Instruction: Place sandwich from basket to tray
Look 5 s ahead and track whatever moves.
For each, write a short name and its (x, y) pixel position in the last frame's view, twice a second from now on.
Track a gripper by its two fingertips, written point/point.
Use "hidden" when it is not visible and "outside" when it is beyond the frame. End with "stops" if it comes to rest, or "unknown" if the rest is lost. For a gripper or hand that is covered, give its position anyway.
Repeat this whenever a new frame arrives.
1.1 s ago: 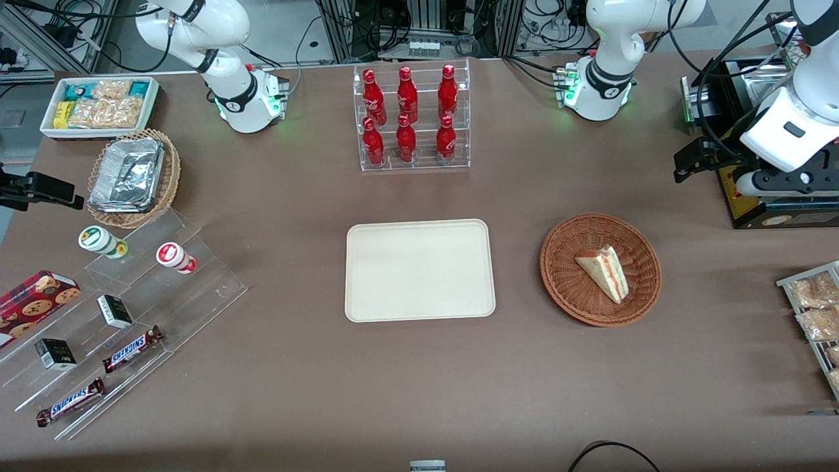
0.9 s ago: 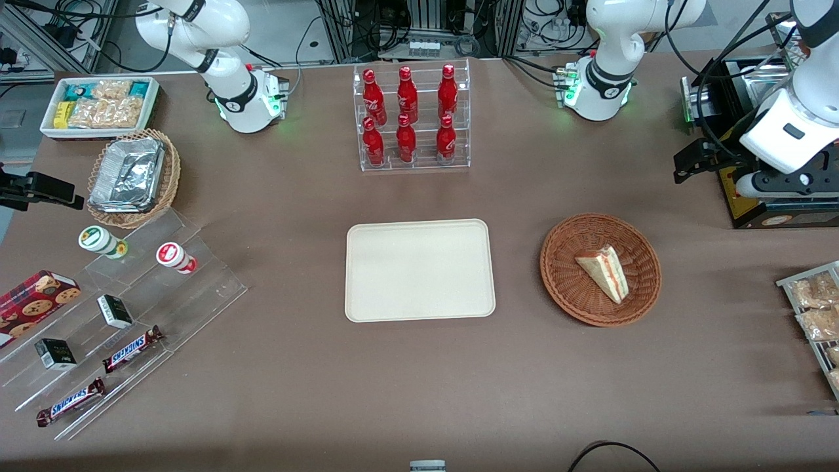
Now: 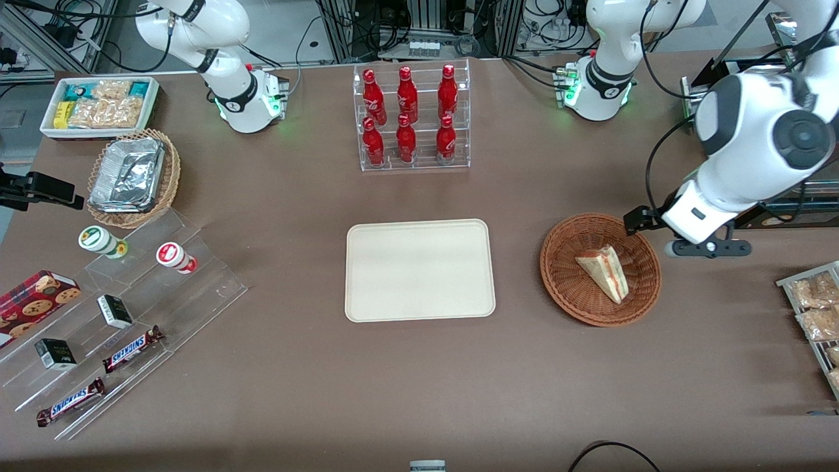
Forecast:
triangular sandwich: (604, 273) (604, 273) (604, 273) (604, 273) (604, 273) (604, 273) (603, 275) (518, 282) (443, 267) (421, 262) (425, 266)
gripper: (630, 232)/(673, 232) (609, 242)/(646, 234) (600, 263)/(626, 240) (598, 269)/(622, 245) (592, 275)/(615, 251) (602, 267)/(612, 258) (599, 264)/(604, 261) (514, 268)/(520, 266) (440, 254)/(445, 252) (416, 249)/(421, 248) (420, 256)/(426, 254)

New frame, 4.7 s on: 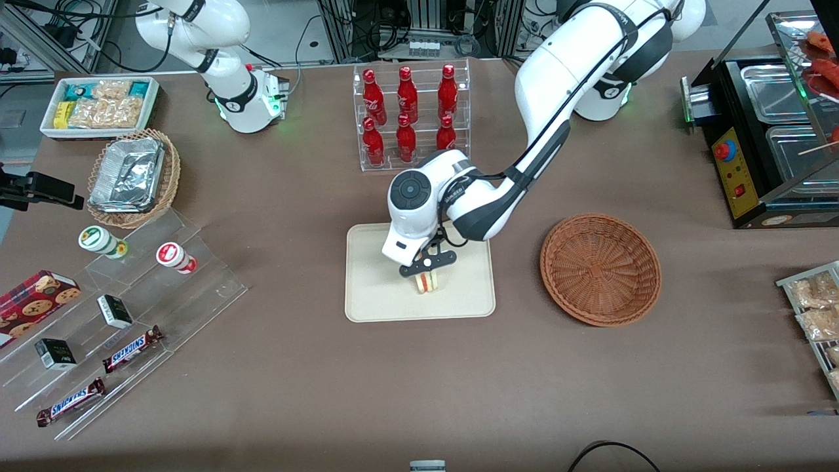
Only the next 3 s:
gripper: (418, 253)/(423, 251) (418, 256)/(429, 253) (404, 261)/(438, 250) (431, 263)/(469, 251) (498, 268)/(541, 257) (533, 268)/(578, 258) (582, 253)/(630, 250)

